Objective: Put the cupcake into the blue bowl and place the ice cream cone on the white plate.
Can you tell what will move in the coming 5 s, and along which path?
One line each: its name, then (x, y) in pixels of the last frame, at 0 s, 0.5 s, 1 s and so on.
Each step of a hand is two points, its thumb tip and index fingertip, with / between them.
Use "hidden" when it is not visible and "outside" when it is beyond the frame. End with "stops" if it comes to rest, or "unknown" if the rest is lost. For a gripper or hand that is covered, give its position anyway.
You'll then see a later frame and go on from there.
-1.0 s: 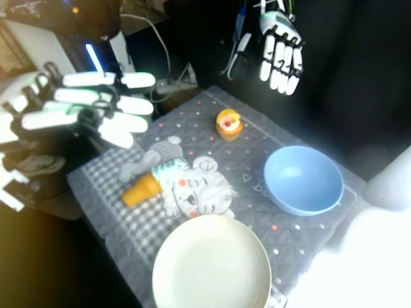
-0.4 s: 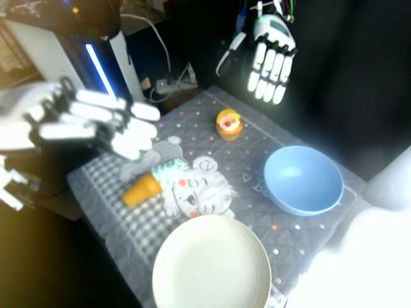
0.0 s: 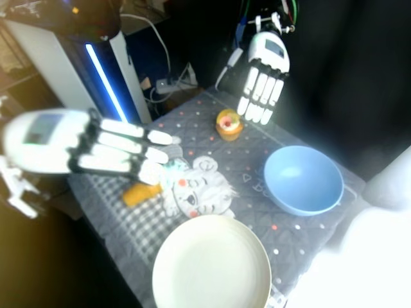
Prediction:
toy cupcake with fruit topping: (229, 124) (229, 124) (229, 124) (229, 124) (230, 124) (231, 123) (236, 119) (254, 107) (274, 116) (294, 141) (308, 156)
mint toy ice cream cone: (155, 182) (155, 182) (155, 182) (155, 182) (155, 182) (155, 182) (157, 181) (170, 175) (185, 189) (202, 216) (215, 232)
left robot hand: (119, 157)/(176, 141) (129, 162)/(185, 162) (135, 165)/(186, 170) (140, 168)/(186, 176) (144, 170)/(181, 181) (147, 171)/(174, 186) (151, 171)/(171, 189) (162, 165)/(185, 183) (176, 178)/(201, 200) (194, 204)/(220, 231) (206, 220)/(233, 255)
right robot hand: (217, 89)/(240, 114) (212, 96)/(234, 130) (212, 101)/(233, 137) (214, 105)/(232, 142) (217, 107)/(232, 141) (221, 109)/(233, 138) (228, 106)/(238, 132) (245, 89)/(260, 118) (261, 100)/(282, 128) (277, 129)/(304, 155) (288, 146)/(320, 172)

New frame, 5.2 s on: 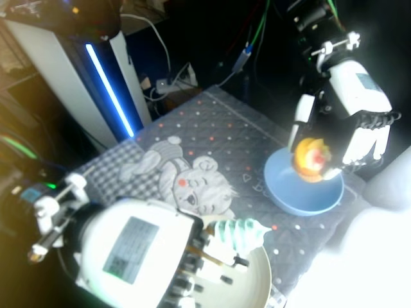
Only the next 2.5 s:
toy cupcake with fruit topping: (311, 160) (307, 176) (301, 183) (295, 183) stops
mint toy ice cream cone: (218, 236) hidden hidden hidden hidden (209, 284)
white round plate: (212, 273) (212, 273) (208, 280) stops
left robot hand: (209, 225)/(238, 262) (208, 224)/(264, 265) (209, 210)/(288, 248) (207, 175)/(271, 187) (200, 133)/(233, 103) (194, 91)/(194, 19)
right robot hand: (292, 150)/(324, 176) (293, 157)/(327, 188) (292, 159)/(331, 195) (275, 143)/(314, 168) (252, 115)/(288, 120) (229, 87)/(261, 72)

